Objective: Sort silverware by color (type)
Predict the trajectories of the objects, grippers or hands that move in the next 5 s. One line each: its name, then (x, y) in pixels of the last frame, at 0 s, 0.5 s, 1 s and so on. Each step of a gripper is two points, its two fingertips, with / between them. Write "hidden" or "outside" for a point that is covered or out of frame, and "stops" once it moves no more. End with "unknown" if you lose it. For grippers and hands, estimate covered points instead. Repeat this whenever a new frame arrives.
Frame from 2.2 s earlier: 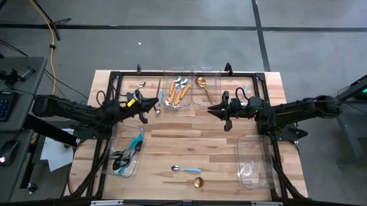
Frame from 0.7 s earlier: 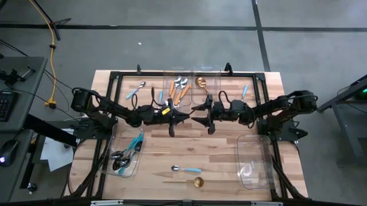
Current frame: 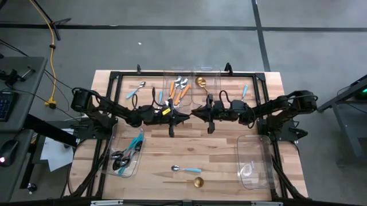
gold spoon: (191, 114) (191, 114) (199, 111) (207, 109) (215, 106) (216, 110) (215, 109) (212, 101) (209, 90) stops
robot's left gripper: (190, 117)/(190, 117) (190, 115)/(190, 118) (179, 109)/(179, 115) (165, 105)/(166, 110) stops
robot's right gripper: (191, 112)/(191, 112) (191, 113)/(191, 112) (199, 108)/(199, 108) (206, 105)/(206, 105) (214, 104)/(214, 104) (216, 108)/(216, 108) (216, 108)/(216, 108) (212, 97)/(212, 96) (208, 83)/(208, 82) (209, 80)/(209, 80) (208, 80)/(208, 79)

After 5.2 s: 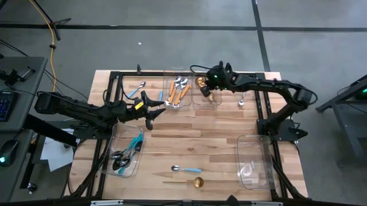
robot's left gripper: (165, 103)/(166, 109) (165, 103)/(166, 109) (165, 103)/(166, 109) (165, 103)/(166, 109) (165, 103)/(166, 109) (165, 103)/(166, 109) (165, 103)/(166, 109) (165, 103)/(166, 109) (161, 96)/(164, 101) (139, 78)/(144, 80) (135, 87)/(140, 88)
robot's right gripper: (205, 82)/(205, 82) (201, 85)/(201, 85) (203, 84)/(204, 83) (204, 82)/(206, 80) (210, 97)/(211, 96) (208, 114)/(208, 112) stops

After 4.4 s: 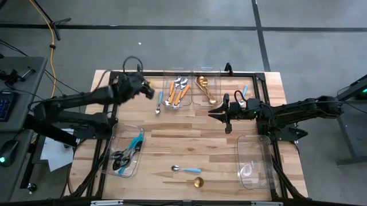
blue-handled spoon: hidden (136, 90) (136, 90) (136, 90) (138, 92) (142, 93) (141, 91) (143, 92) (161, 103) (170, 110) (171, 111)
robot's left gripper: (146, 80)/(150, 82) (136, 84)/(141, 85) (134, 87)/(139, 89) (133, 88)/(138, 90) (137, 93)/(142, 95) (140, 99)/(144, 101) (140, 98)/(141, 99) (141, 88)/(142, 88) (163, 99)/(163, 100) (172, 109)/(172, 110) (173, 110)/(173, 111)

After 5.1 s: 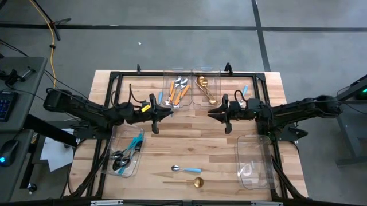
blue-handled spoon: (171, 111) (186, 114) (192, 117) (192, 117) (193, 115) (198, 111) (211, 110) (224, 127) (237, 144) (248, 157) (252, 161)
robot's left gripper: (173, 110)/(173, 111) (186, 115)/(186, 116) (192, 117)/(192, 118) (191, 116)/(191, 117) (191, 114)/(191, 117) (180, 108)/(182, 113) (166, 105)/(167, 110) stops
robot's right gripper: (208, 115)/(208, 113) (194, 115)/(195, 108) (188, 120)/(188, 112) (188, 115)/(188, 115) (188, 115)/(188, 115) (195, 111)/(195, 111) (207, 108)/(207, 108) (205, 117)/(205, 117) (228, 149)/(228, 149) (251, 158)/(251, 157) (252, 162)/(252, 161)

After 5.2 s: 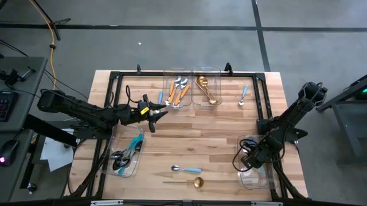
robot's left gripper: (167, 107)/(168, 112) (167, 107)/(168, 112) (167, 107)/(168, 112) (167, 107)/(168, 112) (166, 106)/(168, 111) (167, 106)/(168, 112) (167, 107)/(168, 112) (167, 107)/(168, 112) (167, 106)/(168, 111) (169, 113)/(169, 113) (169, 115)/(169, 115)
robot's right gripper: (252, 160)/(253, 159) (252, 160)/(253, 159) (248, 165)/(248, 163) (223, 133)/(223, 131) (218, 124)/(219, 122) (216, 116)/(216, 114) (214, 113)/(214, 112) stops

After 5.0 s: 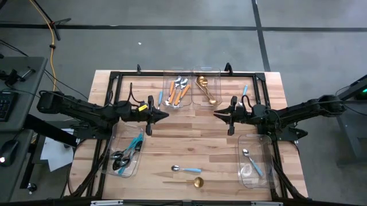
robot's right gripper: (214, 114)/(214, 112) (214, 114)/(214, 112) (214, 114)/(214, 109) (213, 116)/(214, 107) (215, 96)/(220, 90) (232, 84)/(240, 83) (240, 92)/(247, 94) (240, 95)/(247, 97) (241, 97)/(248, 99) (243, 98)/(244, 98) (243, 98)/(243, 98)

